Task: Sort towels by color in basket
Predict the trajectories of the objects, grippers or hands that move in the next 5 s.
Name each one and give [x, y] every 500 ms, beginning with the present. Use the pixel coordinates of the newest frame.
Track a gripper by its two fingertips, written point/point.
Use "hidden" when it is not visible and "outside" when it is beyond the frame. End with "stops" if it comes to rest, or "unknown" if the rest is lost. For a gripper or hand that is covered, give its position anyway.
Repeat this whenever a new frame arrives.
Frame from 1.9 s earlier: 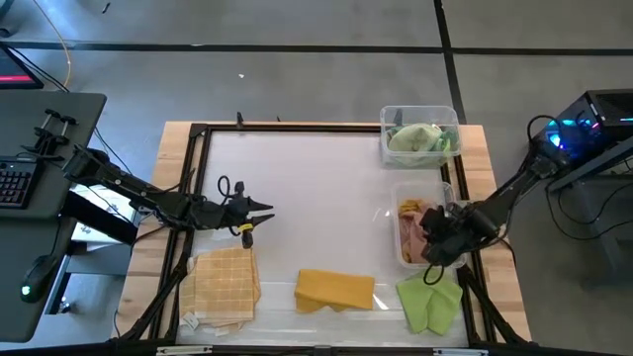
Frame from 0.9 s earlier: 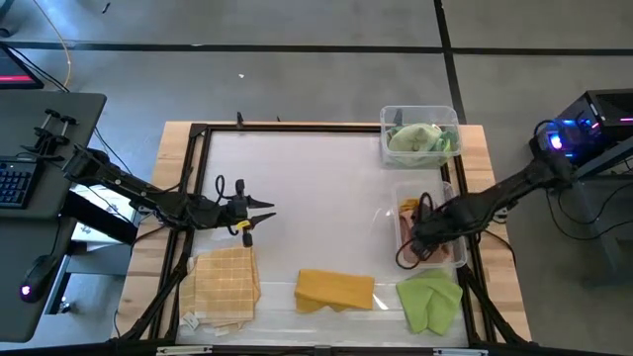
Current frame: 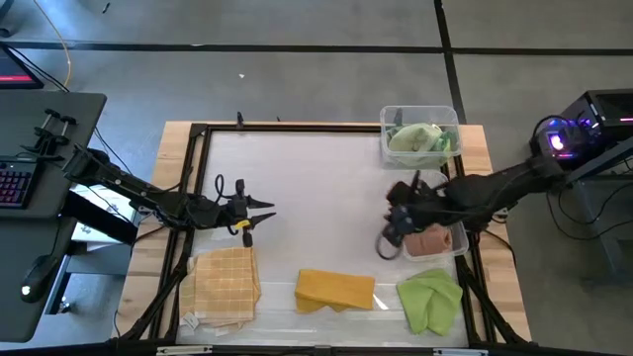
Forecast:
bright green towel: [430, 301] [430, 301] [430, 301] [430, 301] [430, 301] [430, 301] [430, 301] [428, 301] [376, 319] [359, 220] [407, 131]
clear plastic basket: [428, 218] [428, 216] [428, 224] [429, 230] stops
robot's right gripper: [385, 216]/[390, 210] [377, 179]/[383, 174] [405, 177]/[411, 173] [379, 219]/[383, 212] [388, 333]/[391, 328] [414, 323]/[419, 320] [424, 315]/[437, 309] [422, 314]/[429, 311] [388, 335]/[388, 334] [373, 213]/[374, 213] [416, 123]/[417, 122]

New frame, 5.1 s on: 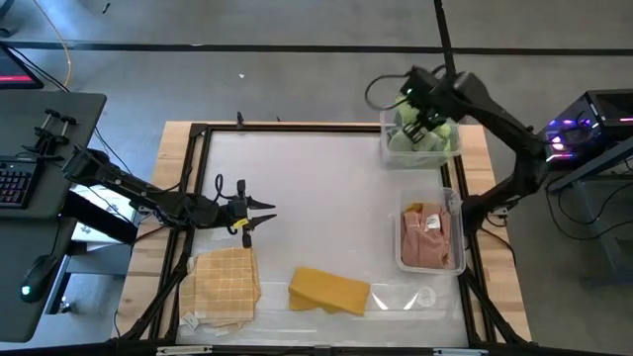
bright green towel: [416, 114] [417, 129] [417, 134] stops
mustard yellow towel: [328, 291] [328, 291] [328, 291] [328, 291] [328, 291] [328, 291] [328, 291] [328, 291] [329, 292] [338, 273] [346, 255]
robot's left gripper: [276, 207]/[276, 214] [276, 207]/[276, 214] [276, 207]/[276, 214] [276, 207]/[276, 214] [275, 207]/[276, 214] [276, 217]/[276, 224] [274, 230]/[273, 237] [279, 239]/[278, 246] [290, 242]/[289, 249] stops
robot's right gripper: [426, 121]/[427, 121] [422, 138]/[423, 137] [423, 146]/[430, 140] [414, 129]/[422, 126] [423, 138]/[430, 134] [400, 138]/[407, 133] [348, 237]/[350, 227] [317, 285]/[318, 274] [327, 296]/[326, 283] [337, 277]/[337, 276] [344, 251]/[345, 251]

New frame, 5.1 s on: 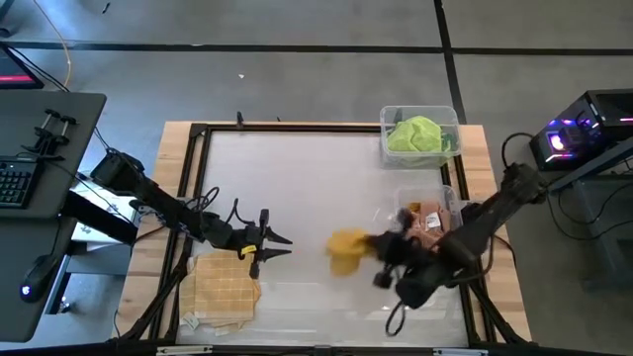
mustard yellow towel: [348, 251] [380, 240] [412, 229] [419, 230] [421, 233] stops
pale orange checkered towel: [220, 288] [220, 288] [220, 288] [220, 288] [220, 288] [220, 288] [220, 288] [220, 288] [220, 288] [228, 287] [256, 271]
robot's left gripper: [293, 244]/[292, 251] [293, 244]/[292, 251] [293, 242]/[292, 249] [293, 242]/[293, 248] [293, 242]/[293, 248] [293, 242]/[293, 248] [293, 242]/[293, 248] [293, 242]/[293, 249] [273, 248]/[272, 254] [224, 260]/[225, 267] [266, 247]/[266, 249]
robot's right gripper: [363, 238]/[363, 237] [409, 225]/[409, 225] [432, 227]/[433, 227] [426, 231]/[434, 226] [431, 247]/[438, 243] [428, 246]/[435, 243] [415, 221]/[422, 219] [421, 213]/[426, 212] [358, 230]/[361, 225] [320, 265]/[321, 259] [316, 255]/[317, 250]

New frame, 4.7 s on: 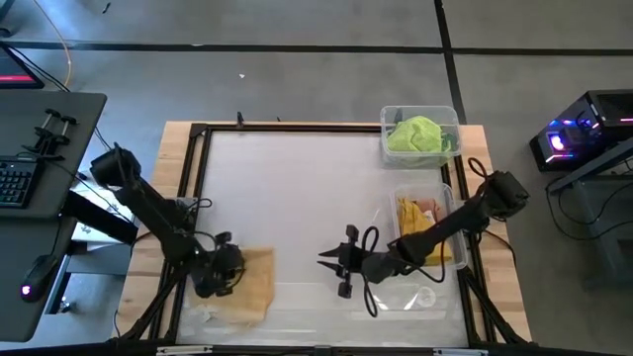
pale orange checkered towel: [234, 286] [275, 259] [281, 255] [275, 252] [301, 242] [384, 205] [409, 218] [415, 224] [420, 223] [424, 222] [428, 226]
robot's left gripper: [242, 261]/[242, 268] [286, 241]/[286, 241] [285, 234]/[285, 234] [268, 229]/[268, 229] [267, 229]/[267, 229] [267, 229]/[267, 229] [268, 226]/[268, 226] [269, 221]/[269, 221] stops
robot's right gripper: [318, 261]/[319, 256] [316, 251]/[318, 246] [297, 249]/[300, 235] [287, 252]/[288, 244] [309, 247]/[309, 246] [401, 208]/[401, 207] [426, 219]/[427, 218] [432, 214]/[433, 213] [436, 219]/[441, 216] [420, 209]/[426, 205] [414, 220]/[420, 218]

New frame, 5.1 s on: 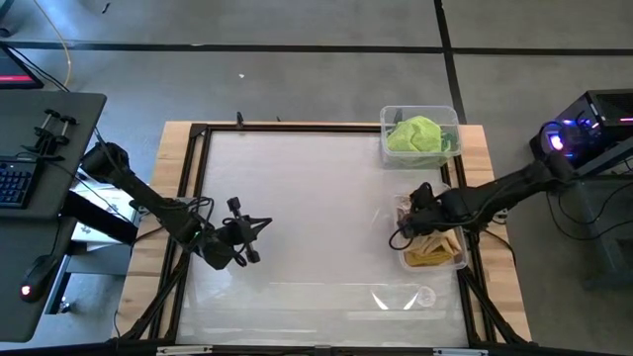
robot's right gripper: [414, 220]/[420, 217] [433, 227]/[438, 224] [432, 249]/[434, 247] [420, 211]/[422, 210] [418, 217]/[419, 216] [405, 213]/[405, 213] [414, 243]/[415, 243] [433, 231]/[433, 231] [378, 225]/[378, 224] [394, 234]/[394, 234] [385, 231]/[385, 231]

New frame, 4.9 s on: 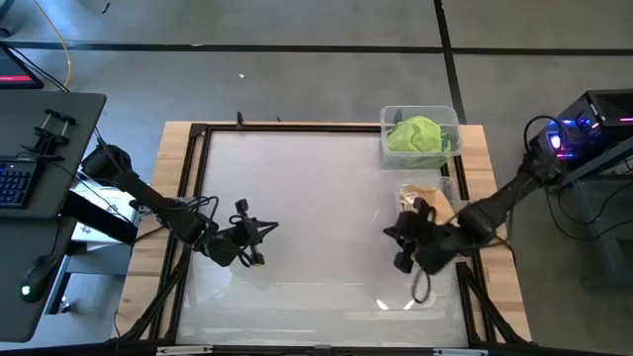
robot's left gripper: [278, 223]/[278, 223] [278, 222]/[278, 222] [279, 219]/[279, 219] [279, 220]/[279, 220] [279, 220]/[279, 220] [281, 215]/[281, 215] [265, 205]/[265, 205] [248, 216]/[248, 216] [248, 214]/[248, 214] stops
robot's right gripper: [384, 231]/[385, 230] [374, 221]/[374, 221] [381, 208]/[381, 208] [398, 206]/[398, 206] [407, 209]/[407, 209] [400, 212]/[400, 212] stops

